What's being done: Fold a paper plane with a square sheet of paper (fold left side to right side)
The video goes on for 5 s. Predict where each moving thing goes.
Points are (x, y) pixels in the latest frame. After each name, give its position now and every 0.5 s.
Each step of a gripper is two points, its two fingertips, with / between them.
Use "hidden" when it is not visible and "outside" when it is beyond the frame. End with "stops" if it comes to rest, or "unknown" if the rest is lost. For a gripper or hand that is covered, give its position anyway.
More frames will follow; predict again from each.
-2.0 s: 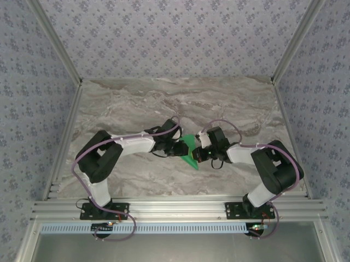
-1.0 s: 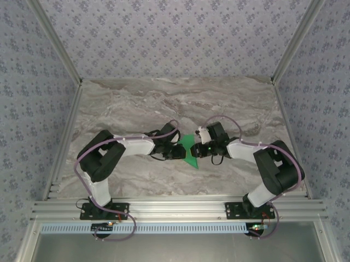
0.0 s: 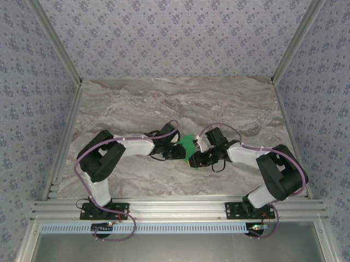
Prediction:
robot's left gripper: (182, 157)/(184, 157) (182, 157)/(184, 157) (182, 157)/(184, 157) (182, 157)/(184, 157) (182, 157)/(184, 157) (181, 157)/(184, 157) (189, 162)/(191, 162) (191, 162)/(192, 162) (190, 162)/(191, 162) (189, 161)/(190, 161) (182, 157)/(183, 157)
robot's right gripper: (188, 165)/(191, 165) (189, 167)/(192, 166) (191, 168)/(194, 168) (198, 172)/(199, 172) (194, 165)/(194, 165) stops

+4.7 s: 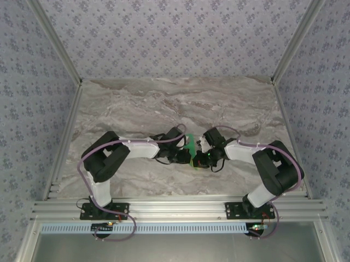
robot's left gripper: (188, 161)/(189, 161) (180, 155)/(180, 155) (172, 150)/(173, 150) (163, 148)/(170, 146) (171, 152)/(178, 149) (171, 154)/(180, 150) (176, 152)/(183, 148) (179, 150)/(184, 147) stops
robot's right gripper: (194, 167)/(194, 167) (193, 166)/(194, 166) (193, 166)/(193, 166) (192, 161)/(197, 162) (192, 156)/(200, 155) (191, 152)/(193, 152) (193, 152)/(194, 152) (195, 147)/(202, 146) (188, 164)/(194, 160) (186, 160)/(192, 156) (187, 159)/(191, 156)

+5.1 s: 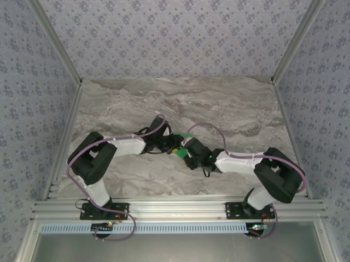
robot's left gripper: (180, 148)/(185, 145) (173, 143)/(181, 138) (170, 149)/(176, 145) (176, 154)/(182, 151) (181, 152)/(186, 149) stops
robot's right gripper: (187, 159)/(191, 157) (187, 160)/(189, 159) (188, 162)/(190, 161) (190, 160)/(190, 160) (190, 160)/(191, 161) (190, 160)/(191, 160) (189, 159)/(191, 160) (193, 151)/(196, 153) (190, 150)/(193, 152) (190, 151)/(191, 152) (192, 152)/(193, 153)

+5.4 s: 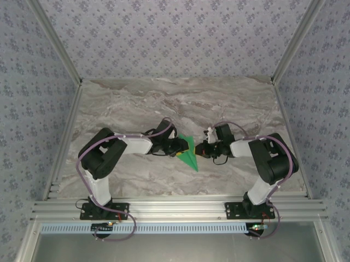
robot's left gripper: (183, 152)/(188, 149) (183, 148)/(187, 146) (191, 145)/(194, 143) (189, 148)/(192, 147) stops
robot's right gripper: (193, 152)/(194, 153) (194, 153)/(194, 153) (194, 153)/(194, 153) (194, 153)/(194, 153) (194, 152)/(195, 152) (191, 152)/(193, 152) (189, 161)/(190, 161) (191, 164)/(193, 165) (192, 166)/(194, 166) (199, 170)/(201, 171) (190, 166)/(192, 166)

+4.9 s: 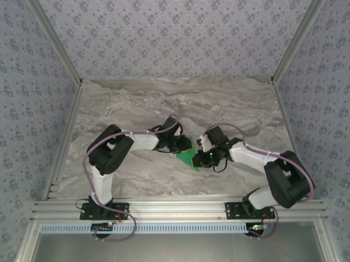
robot's left gripper: (188, 149)/(190, 148) (188, 149)/(190, 148) (188, 149)/(190, 148) (188, 149)/(190, 148) (188, 149)/(190, 148) (187, 149)/(190, 147) (188, 147)/(191, 146) (191, 159)/(194, 158) (191, 158)/(193, 157) (186, 150)/(188, 150) (180, 142)/(182, 141)
robot's right gripper: (192, 165)/(194, 166) (191, 167)/(193, 167) (192, 168)/(194, 169) (198, 172)/(199, 172) (194, 164)/(194, 164) (195, 166)/(196, 166) stops

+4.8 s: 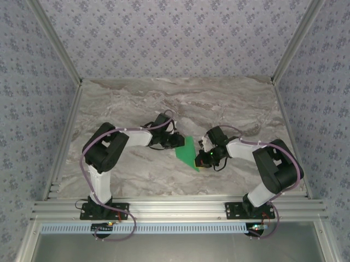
green paper sheet: (186, 151) (186, 151) (186, 151) (187, 151) (187, 151) (188, 151) (190, 142) (193, 132) (194, 131) (191, 136) (189, 142)
robot's left gripper: (182, 145)/(184, 144) (178, 141)/(180, 140) (166, 130)/(169, 129) (172, 143)/(176, 142) (181, 144)/(186, 142) (186, 141)/(189, 140) (189, 132)/(190, 132) (191, 113)/(192, 113) (194, 113)/(194, 113) (174, 119)/(182, 115) (143, 130)/(155, 128)
robot's right gripper: (196, 167)/(196, 167) (196, 166)/(196, 167) (195, 166)/(195, 166) (196, 149)/(205, 150) (203, 151)/(214, 152) (206, 152)/(217, 153) (206, 147)/(215, 153) (202, 141)/(206, 144) (196, 138)/(197, 139) (199, 138)/(200, 138) (201, 149)/(202, 148)

